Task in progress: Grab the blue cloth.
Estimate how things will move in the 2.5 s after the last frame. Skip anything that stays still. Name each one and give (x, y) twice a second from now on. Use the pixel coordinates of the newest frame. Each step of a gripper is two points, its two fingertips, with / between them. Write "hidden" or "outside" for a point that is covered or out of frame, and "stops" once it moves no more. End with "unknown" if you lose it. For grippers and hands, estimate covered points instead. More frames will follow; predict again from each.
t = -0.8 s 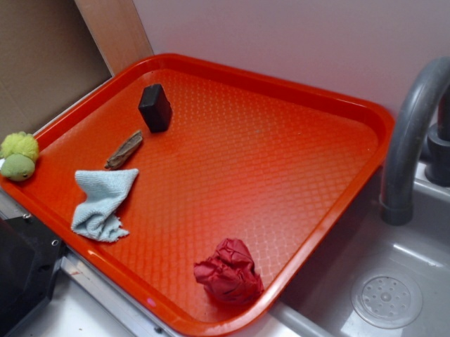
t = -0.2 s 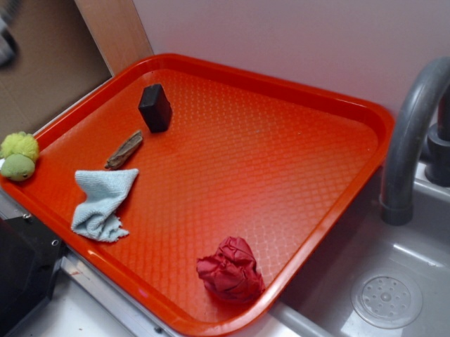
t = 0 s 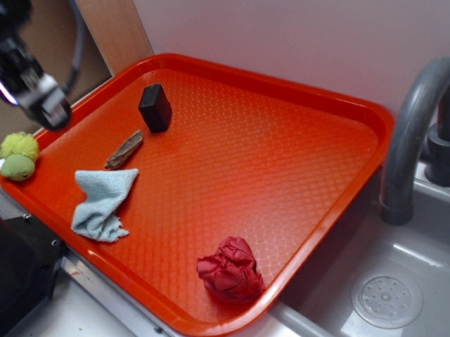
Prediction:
light blue cloth: (103, 203) (103, 204) (102, 205) (101, 204) (97, 201) (82, 127)
robot's right gripper: (27, 91)/(59, 110) (78, 161)/(105, 189) (103, 181)/(122, 205) (102, 185)/(112, 197) (97, 184)/(103, 192) (65, 89)/(74, 92)

